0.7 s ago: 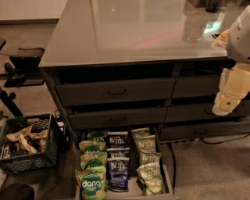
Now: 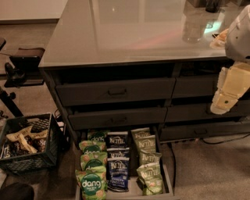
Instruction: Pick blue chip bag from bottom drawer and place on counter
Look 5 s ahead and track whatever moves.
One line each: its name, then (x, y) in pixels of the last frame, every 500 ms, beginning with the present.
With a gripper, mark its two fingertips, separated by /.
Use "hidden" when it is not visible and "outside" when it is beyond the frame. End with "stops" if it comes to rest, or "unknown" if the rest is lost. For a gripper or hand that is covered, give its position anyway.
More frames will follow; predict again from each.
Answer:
robot gripper: (216, 112)/(211, 46) (202, 134)/(201, 78) (190, 147)/(191, 96) (179, 155)/(180, 107) (168, 163)/(170, 118) (156, 165)/(158, 127) (149, 167)/(151, 130) (144, 167)/(147, 132) (139, 170)/(143, 136) (134, 173)/(140, 141) (132, 174)/(139, 142)

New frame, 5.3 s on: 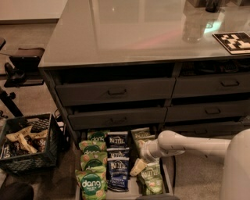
blue chip bag: (118, 174) (118, 174) (118, 174) (118, 174) (118, 174) (118, 175) (117, 178) (116, 179) (117, 178) (117, 177) (117, 171)
robot gripper: (132, 174)/(139, 142) (127, 177)/(134, 148) (124, 181)/(130, 156) (121, 183)/(127, 159) (119, 183)/(126, 160) (118, 182)/(124, 162) (118, 179)/(121, 167) (118, 176)/(119, 170) (119, 173)/(119, 171) (120, 173)/(120, 171) (120, 168)/(121, 166)

